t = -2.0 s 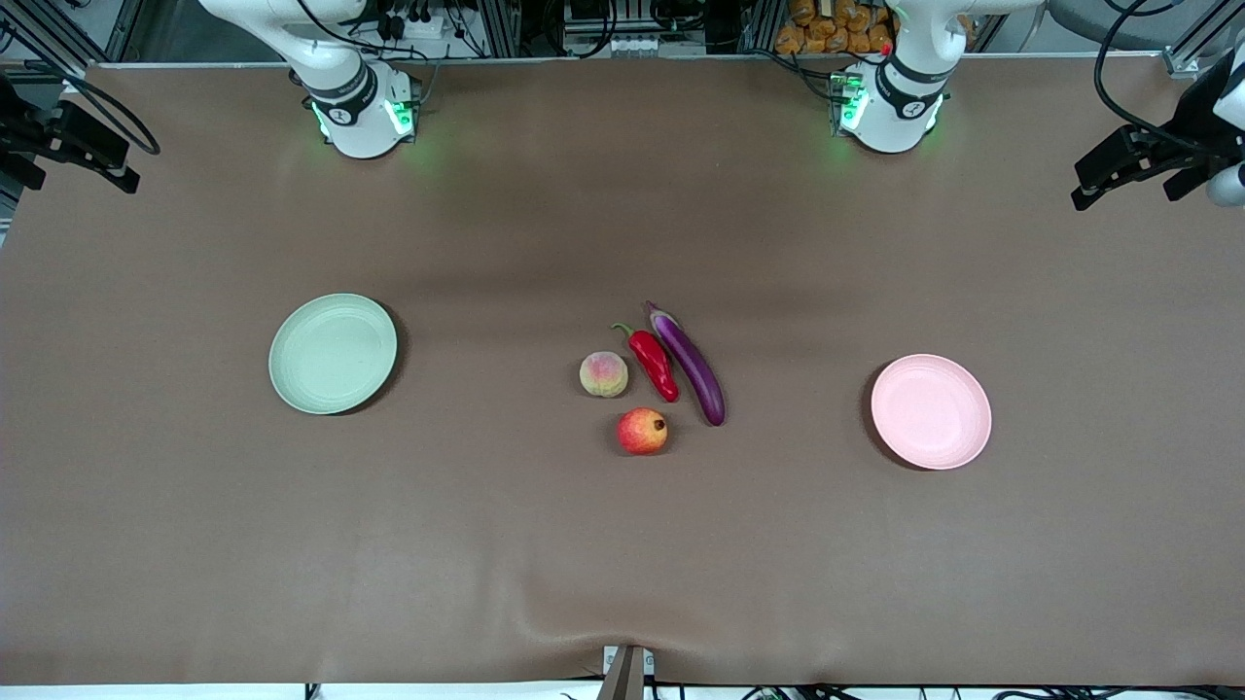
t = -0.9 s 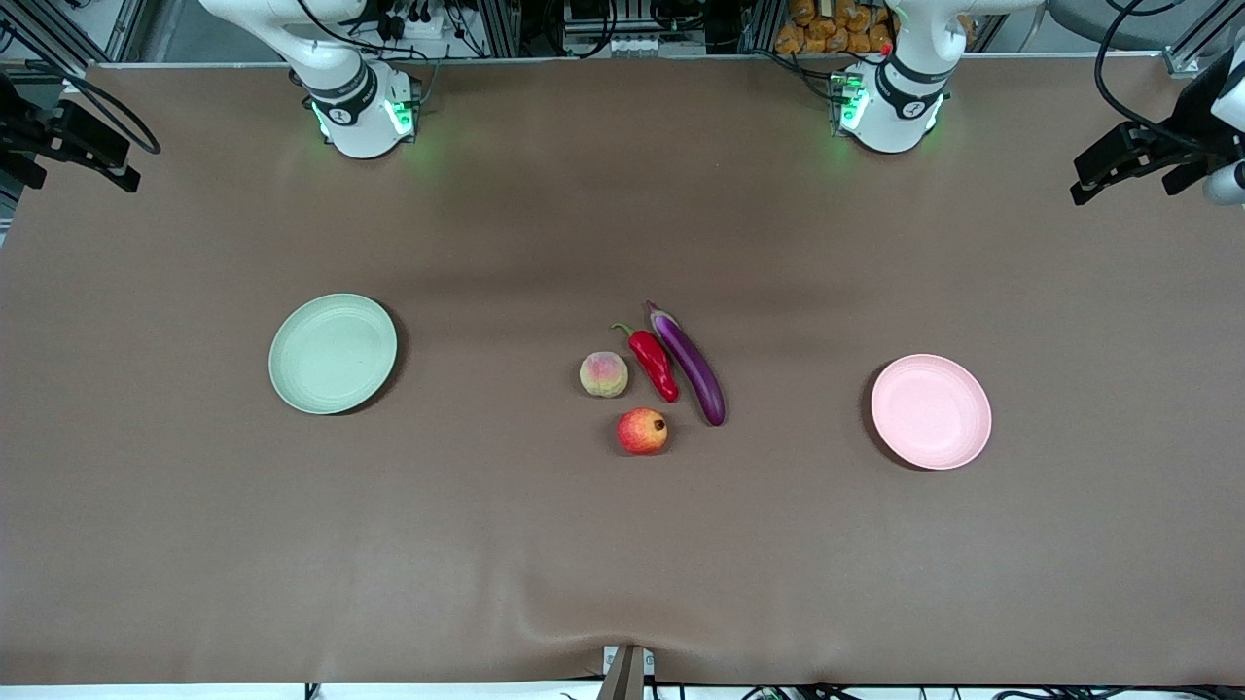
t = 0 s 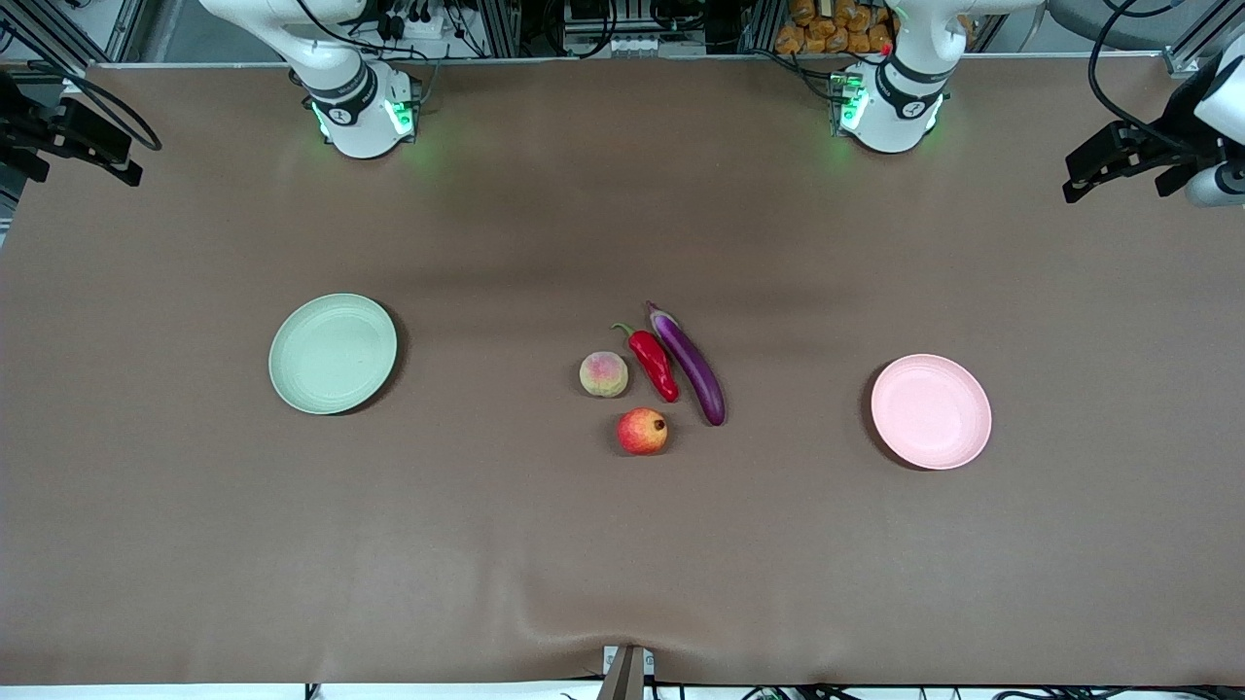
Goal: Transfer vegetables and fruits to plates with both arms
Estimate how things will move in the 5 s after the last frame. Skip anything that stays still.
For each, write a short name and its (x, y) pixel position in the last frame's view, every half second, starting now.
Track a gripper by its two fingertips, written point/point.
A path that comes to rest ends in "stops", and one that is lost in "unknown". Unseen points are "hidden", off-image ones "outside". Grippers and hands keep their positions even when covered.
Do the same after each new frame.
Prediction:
robot's left gripper: (1069, 197)/(1154, 190) (1062, 198)/(1147, 192) (1061, 199)/(1145, 193) (1059, 201)/(1143, 195) (1034, 217)/(1116, 213) (957, 271)/(1031, 263) (833, 328)/(891, 306) (749, 351)/(795, 319) (705, 372)/(742, 338) (690, 380)/(723, 349) (689, 381)/(709, 362)

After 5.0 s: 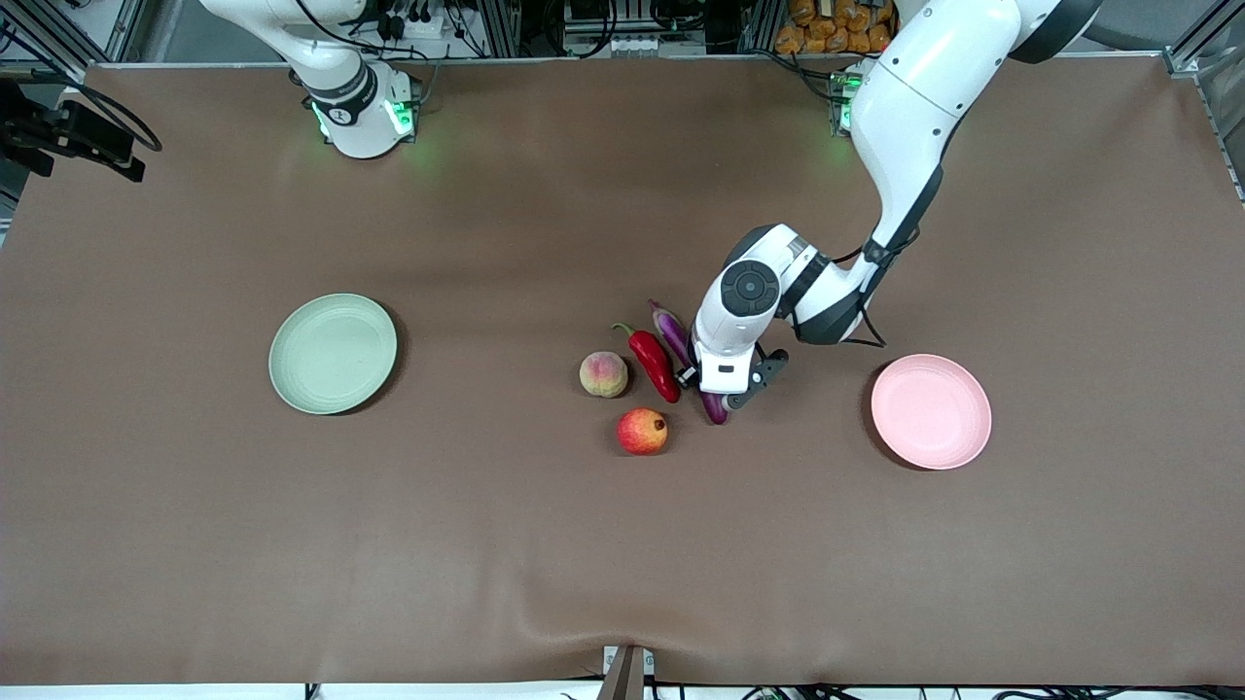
purple eggplant: (691, 364) (742, 367) (867, 369) (938, 362) (951, 367) (945, 374) stops
pink-green peach: (603, 373) (603, 373) (603, 373) (603, 373) (603, 373) (603, 373) (603, 373) (603, 373) (603, 373) (467, 344) (355, 322)
robot's left gripper: (689, 381)/(708, 363) (734, 381)/(752, 368) (871, 390)/(893, 380) (955, 377)/(977, 371) (945, 384)/(966, 378) (942, 388)/(962, 382) (944, 395)/(971, 387) (957, 395)/(1011, 378) (921, 380)/(977, 356) (821, 375)/(873, 346) (698, 384)/(739, 351)
robot's right gripper: (55, 169)/(139, 173) (57, 171)/(141, 176) (104, 223)/(180, 227) (163, 252)/(234, 255) (344, 298)/(402, 322) (508, 333)/(561, 352) (566, 363)/(613, 378) (576, 365)/(623, 381) (581, 365)/(620, 379) (440, 328)/(487, 347) (325, 315)/(368, 322)

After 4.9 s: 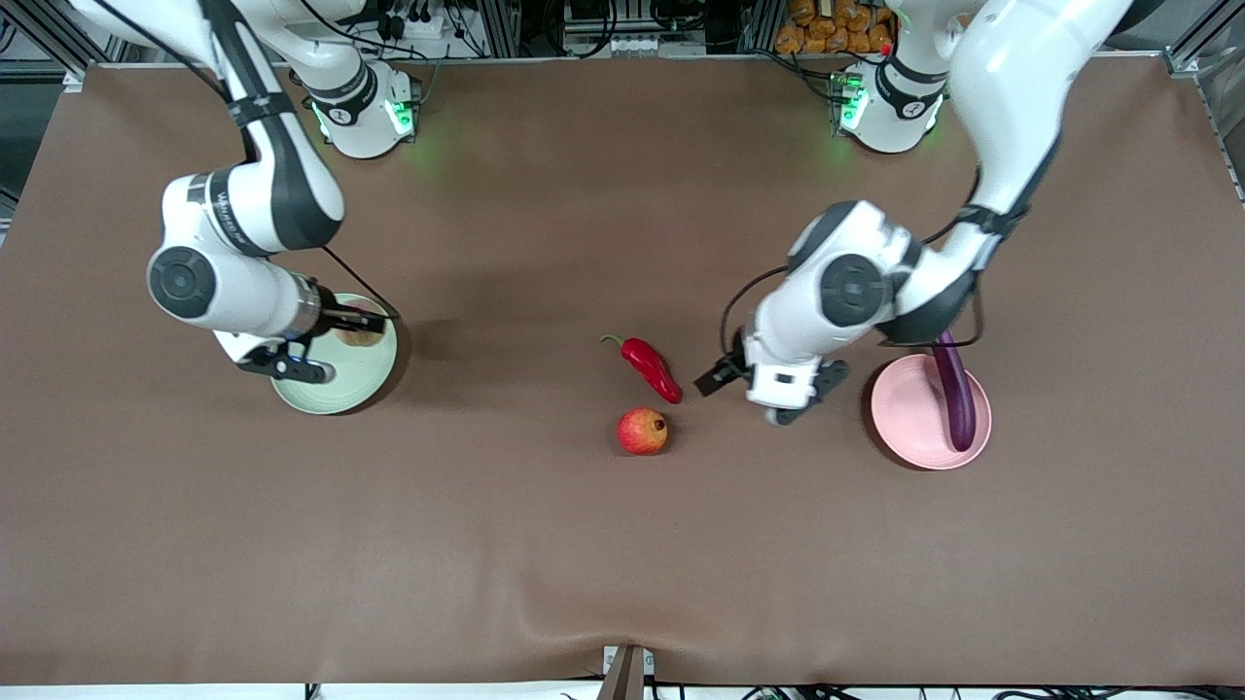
pink-green peach: (360, 323) (328, 321) stops
red chili pepper: (650, 367) (650, 367) (650, 367) (650, 367) (669, 383) (783, 383) (853, 389) (912, 396) (922, 405) stops
robot's left gripper: (708, 383)/(751, 350) (655, 384)/(692, 350) (628, 377)/(665, 344) (633, 377)/(659, 354) (653, 391)/(666, 378) (762, 389)/(777, 375) (901, 401)/(918, 391) (910, 399)/(927, 390) (914, 406)/(952, 386) (926, 410)/(975, 385) (965, 388)/(1026, 359)
robot's right gripper: (333, 317)/(377, 325) (302, 316)/(341, 322) (290, 320)/(329, 325) (276, 311)/(323, 319) (314, 304)/(363, 323) (441, 313)/(478, 350) (586, 341)/(599, 394) (618, 393)/(618, 445) (619, 409)/(619, 460) (631, 412)/(631, 461) (636, 418)/(636, 458)

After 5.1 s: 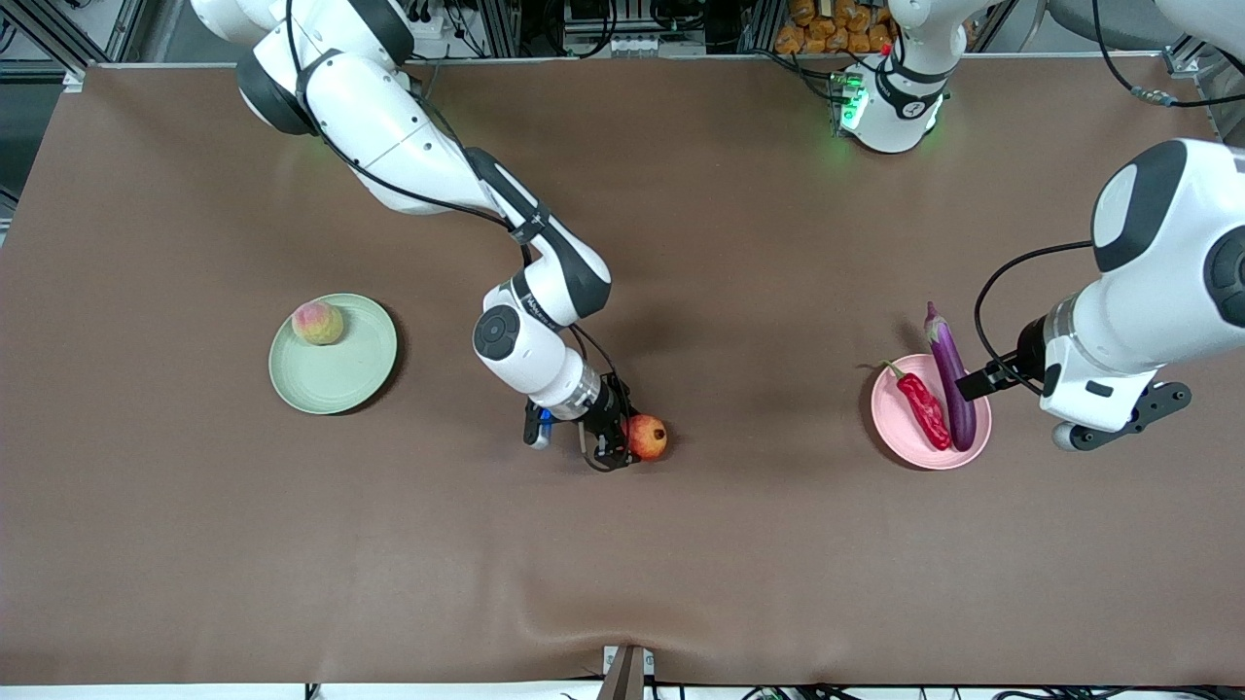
red pomegranate: (644, 436) (576, 413) (471, 378) (354, 340) (339, 344) (342, 351) stops
robot's left gripper: (967, 388)/(1028, 358) (975, 371)/(1038, 340) (1024, 314)/(1093, 283) (1068, 279)/(1143, 254) (1093, 271)/(1175, 252) (1078, 239)/(1163, 223) (1060, 202)/(1146, 191) (1045, 198)/(1132, 193) (1048, 199)/(1135, 195) stops
robot's right gripper: (636, 421)/(635, 460) (579, 407)/(588, 449) (448, 368)/(476, 398) (333, 338)/(365, 357) (320, 350)/(350, 367) (327, 352)/(359, 370) (302, 343)/(344, 364) (219, 330)/(272, 342) (152, 255)/(232, 256) (101, 210)/(184, 211) (51, 201)/(138, 189)

